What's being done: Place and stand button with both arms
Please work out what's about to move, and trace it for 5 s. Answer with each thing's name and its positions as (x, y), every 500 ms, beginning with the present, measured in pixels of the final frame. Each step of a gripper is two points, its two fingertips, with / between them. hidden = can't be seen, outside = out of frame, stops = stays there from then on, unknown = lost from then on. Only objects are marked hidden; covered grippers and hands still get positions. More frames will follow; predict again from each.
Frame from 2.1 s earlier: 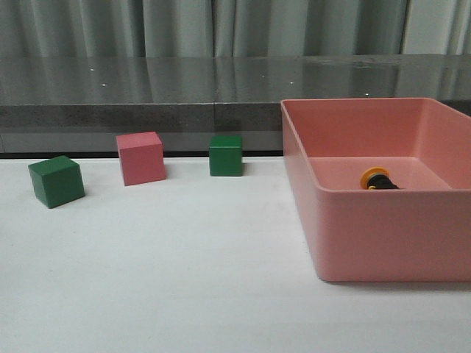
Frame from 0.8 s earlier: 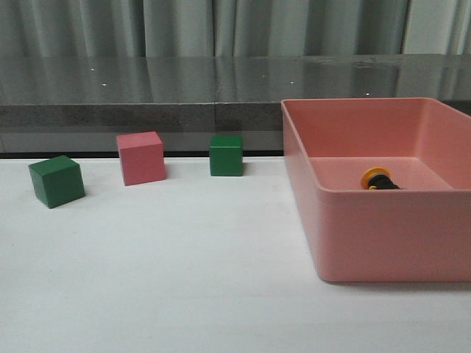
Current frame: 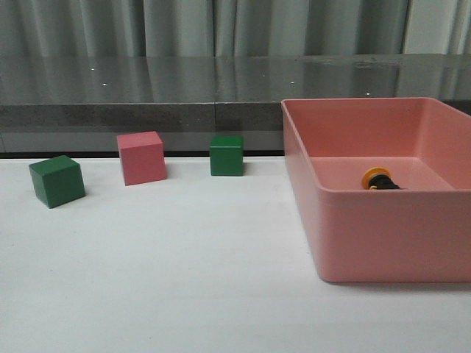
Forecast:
yellow-capped push button: (385, 186) (385, 186) (385, 186) (385, 187) (380, 168) (337, 91) (210, 104) (176, 198) (169, 224) stops
robot's right gripper: outside outside (396, 122)/(446, 124) (379, 203)/(424, 204) (384, 208)/(414, 208) (331, 73)/(357, 71) (214, 122)/(226, 108) (180, 231)/(186, 209) (176, 246)/(182, 222) (168, 209)/(180, 176) (269, 19)/(269, 19)

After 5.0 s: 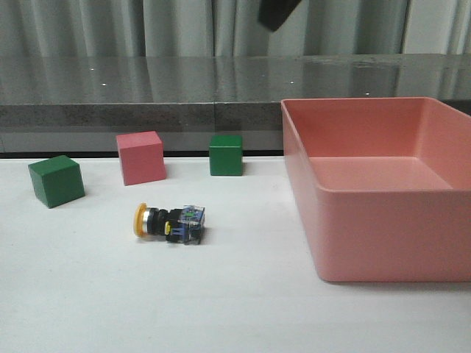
robot's left gripper: outside outside outside outside outside outside outside (57, 71)/(91, 93) (91, 119)/(127, 137) (119, 124)/(140, 145) (120, 126)/(130, 139)
robot's right gripper: (269, 19)/(269, 19) outside outside outside outside stops

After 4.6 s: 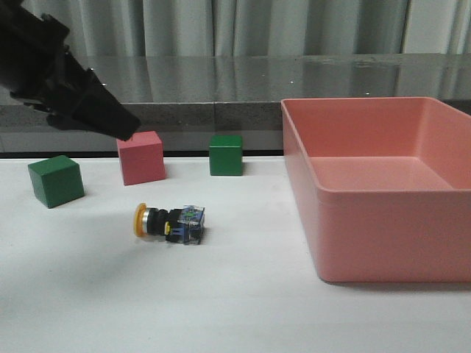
yellow-capped push button: (169, 224) (169, 224) (169, 224) (170, 224) (170, 224) (163, 207) (145, 164) (126, 121) (101, 107) (102, 151) (115, 189)
robot's left gripper: (120, 108)/(139, 125) (126, 131)/(135, 144) (155, 151)/(154, 175) (162, 193)/(160, 221) (166, 214)/(165, 242) (170, 219)/(170, 241) (166, 227)/(164, 240) (118, 111)/(120, 123) (90, 73)/(85, 86) (93, 138)/(82, 153) (116, 170)/(104, 186)

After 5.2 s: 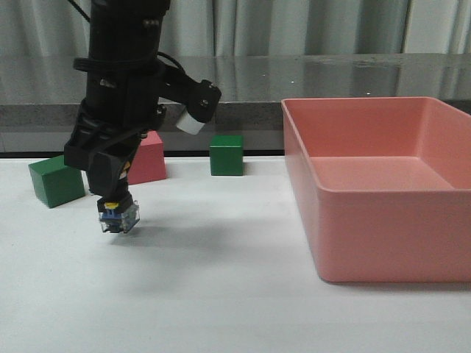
yellow-capped push button: (117, 197) (119, 202) (119, 210) stops
robot's left gripper: (117, 179)/(105, 195) (118, 183)/(106, 199) (119, 194)/(107, 210) (123, 196)/(110, 217) (125, 168)/(107, 201) (102, 78)/(94, 100) outside outside outside outside outside

